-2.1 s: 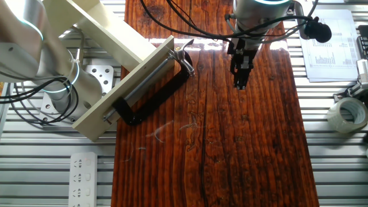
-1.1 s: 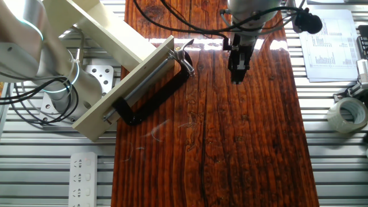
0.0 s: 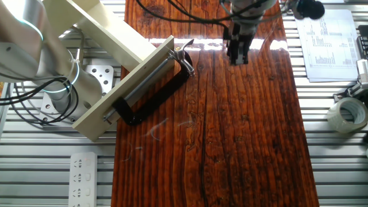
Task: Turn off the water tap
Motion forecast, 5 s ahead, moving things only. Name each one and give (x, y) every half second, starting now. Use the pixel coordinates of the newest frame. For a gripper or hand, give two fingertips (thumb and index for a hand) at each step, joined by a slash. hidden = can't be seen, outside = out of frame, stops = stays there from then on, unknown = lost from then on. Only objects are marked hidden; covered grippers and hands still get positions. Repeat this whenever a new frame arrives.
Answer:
gripper: (232, 64)/(232, 64) (230, 54)/(230, 54) (229, 51)/(229, 51) (228, 49)/(228, 49) (226, 48)/(226, 48) (227, 48)/(227, 48) (227, 47)/(227, 47) (225, 48)/(225, 48) (221, 40)/(221, 40) (211, 36)/(211, 36) (204, 35)/(204, 35)

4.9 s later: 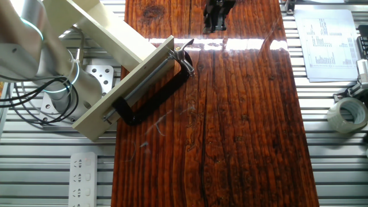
gripper: (205, 34)/(205, 34) (204, 35)/(204, 35) (201, 33)/(201, 33) (193, 36)/(193, 36) (190, 37)/(190, 37) (186, 36)/(186, 36) (187, 38)/(187, 38) (188, 40)/(188, 40) (190, 41)/(190, 41) stops

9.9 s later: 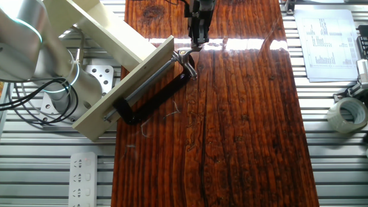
gripper: (194, 47)/(194, 47) (193, 45)/(193, 45) (194, 41)/(194, 41) (193, 39)/(193, 42) (193, 39)/(194, 42) (193, 39)/(193, 42) (193, 39)/(194, 42) (194, 33)/(195, 38) (196, 30)/(196, 30) (194, 33)/(194, 33) (193, 33)/(193, 33)

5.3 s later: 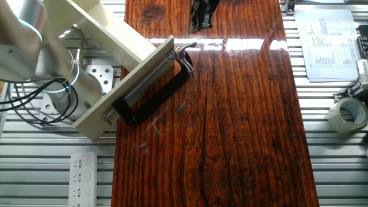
human hand with wristwatch: outside outside outside outside outside outside outside outside outside (354, 19)/(349, 23) (341, 23)/(333, 29)
gripper: (192, 33)/(192, 33) (192, 36)/(192, 36) (190, 40)/(190, 40) (191, 41)/(191, 41) (194, 42)/(194, 42) (194, 43)/(194, 43) (195, 45)/(195, 45) stops

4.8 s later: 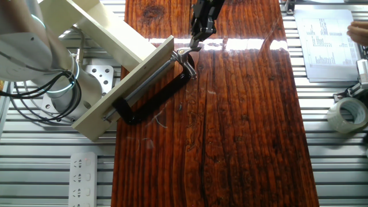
human hand with wristwatch: (352, 23)/(348, 28) (324, 23)/(312, 30) (255, 40)/(240, 52) (219, 50)/(204, 62) (205, 54)/(194, 67) stops
gripper: (194, 47)/(194, 47) (194, 46)/(194, 46) (195, 44)/(195, 44) (194, 37)/(194, 37) (193, 36)/(193, 36) (191, 39)/(191, 39) (190, 43)/(190, 43) (193, 46)/(193, 46) (195, 48)/(195, 48) stops

